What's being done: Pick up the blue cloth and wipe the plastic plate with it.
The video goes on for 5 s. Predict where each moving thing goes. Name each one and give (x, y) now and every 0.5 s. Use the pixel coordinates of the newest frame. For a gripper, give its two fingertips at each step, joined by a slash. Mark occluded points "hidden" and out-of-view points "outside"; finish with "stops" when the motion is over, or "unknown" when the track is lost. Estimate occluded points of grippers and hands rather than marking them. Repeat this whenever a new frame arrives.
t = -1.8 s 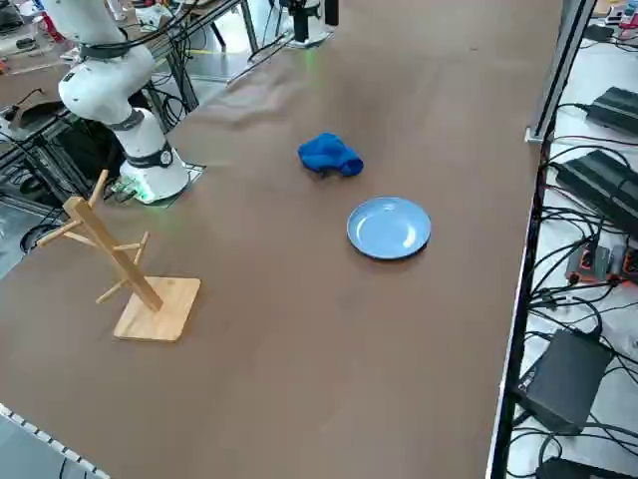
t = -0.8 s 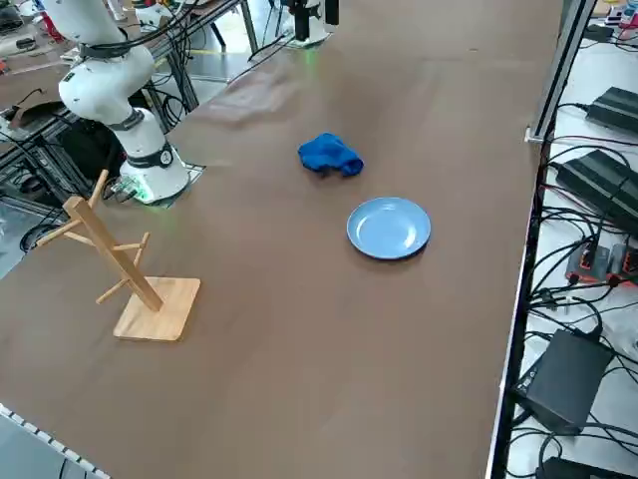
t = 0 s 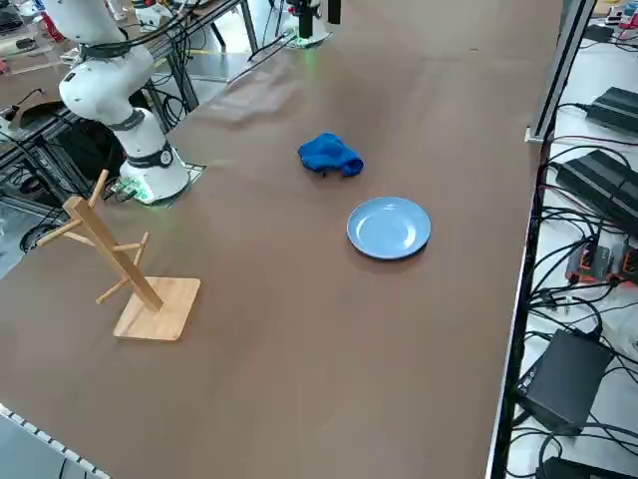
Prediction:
gripper: (306, 39)/(335, 25) (326, 67)/(357, 54) (337, 95)/(366, 82) (335, 107)/(364, 95) (334, 113)/(363, 102) (330, 126)/(357, 115) (327, 139)/(352, 128) (325, 143)/(349, 131) (329, 153)/(352, 140) (334, 155)/(356, 141) (334, 164)/(356, 150)

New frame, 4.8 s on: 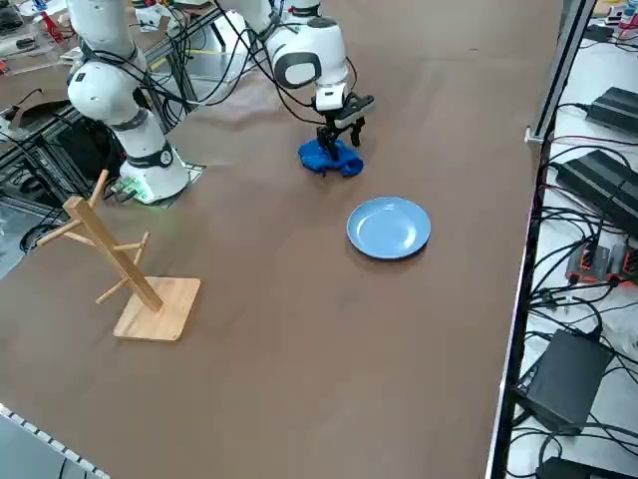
blue cloth: (330, 157) (331, 157) (331, 157) (332, 157) (333, 158) (339, 149) (344, 141) (349, 136) (352, 144) (352, 171) (358, 185)
gripper: (335, 159)/(357, 145) (334, 165)/(356, 151) (335, 168)/(353, 155) (345, 163)/(349, 160) (346, 164)/(350, 161) (348, 171)/(352, 168) (354, 153)/(358, 150) (364, 131)/(367, 128) (366, 149)/(368, 146) (365, 176)/(367, 172) (366, 186)/(369, 182)

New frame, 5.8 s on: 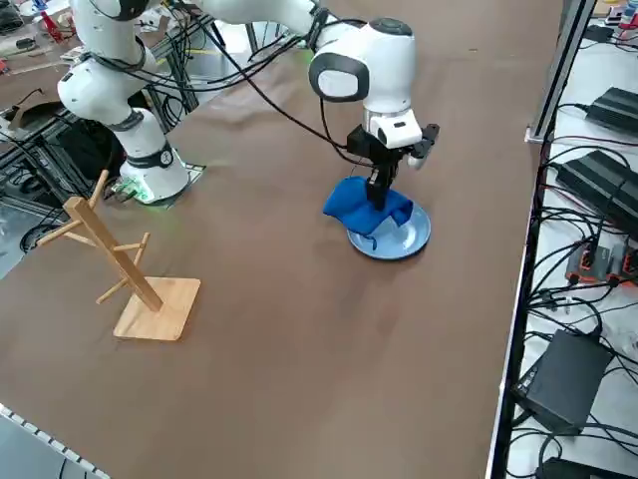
blue cloth: (366, 206) (374, 219) (379, 229) (377, 231) (375, 233) (381, 229) (388, 226) (387, 227) (380, 231) (372, 226) (371, 222)
gripper: (380, 209)/(383, 205) (391, 224)/(394, 220) (393, 237)/(395, 233) (389, 243)/(392, 238) (388, 244)/(391, 240) (394, 229)/(397, 225) (404, 223)/(407, 219) (411, 229)/(413, 225) (405, 246)/(406, 241) (383, 235)/(385, 231) (385, 223)/(388, 219)

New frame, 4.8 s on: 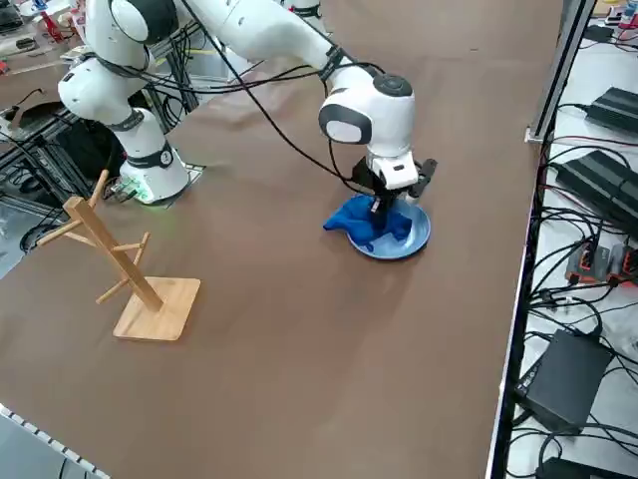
blue cloth: (367, 220) (376, 225) (384, 230) (382, 231) (378, 227) (384, 223) (384, 221) (379, 223) (380, 220) (386, 217) (385, 224)
gripper: (382, 226)/(384, 223) (398, 223)/(400, 219) (412, 232)/(413, 228) (392, 244)/(393, 239) (381, 227)/(382, 223) (392, 217)/(393, 213) (403, 232)/(404, 228) (392, 235)/(393, 230) (386, 221)/(388, 216) (403, 221)/(404, 216) (405, 232)/(407, 227)

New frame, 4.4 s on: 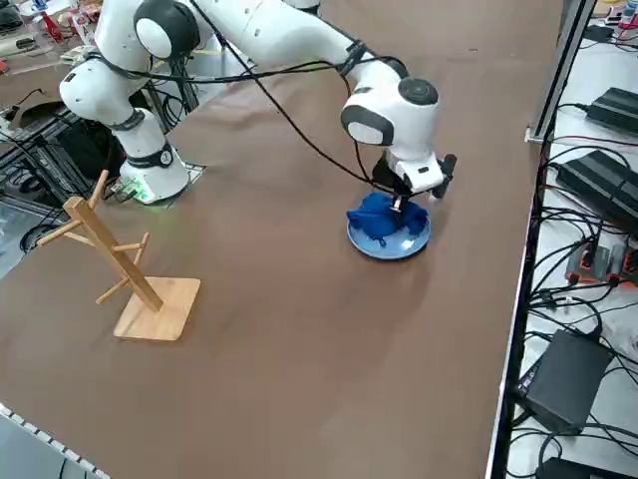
blue cloth: (386, 216) (385, 222) (384, 228) (386, 231) (389, 229) (389, 224) (386, 218) (383, 212) (380, 218) (378, 224) (379, 223)
gripper: (399, 219)/(401, 215) (407, 229)/(408, 224) (399, 237)/(400, 232) (397, 226)/(399, 221) (409, 224)/(411, 219) (401, 240)/(402, 235) (388, 234)/(389, 229) (395, 217)/(397, 212) (407, 223)/(408, 218) (393, 234)/(395, 229) (384, 231)/(386, 227)

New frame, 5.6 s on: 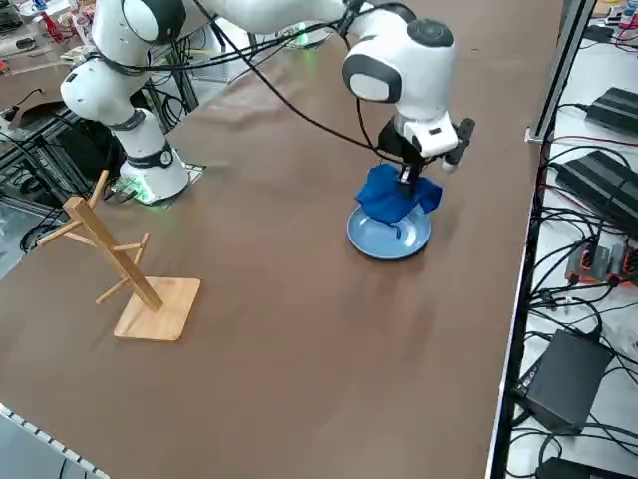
blue cloth: (396, 195) (395, 174) (393, 154) (388, 134) (380, 115) (367, 117) (352, 125) (338, 134) (331, 140) (326, 145) (323, 149)
gripper: (408, 198)/(410, 193) (409, 180)/(411, 175) (405, 156)/(407, 152) (407, 132)/(410, 128) (395, 114)/(398, 111) (372, 116)/(375, 113) (358, 127)/(361, 125) (346, 138)/(349, 135) (333, 140)/(336, 138) (328, 154)/(333, 150) (337, 149)/(354, 137)

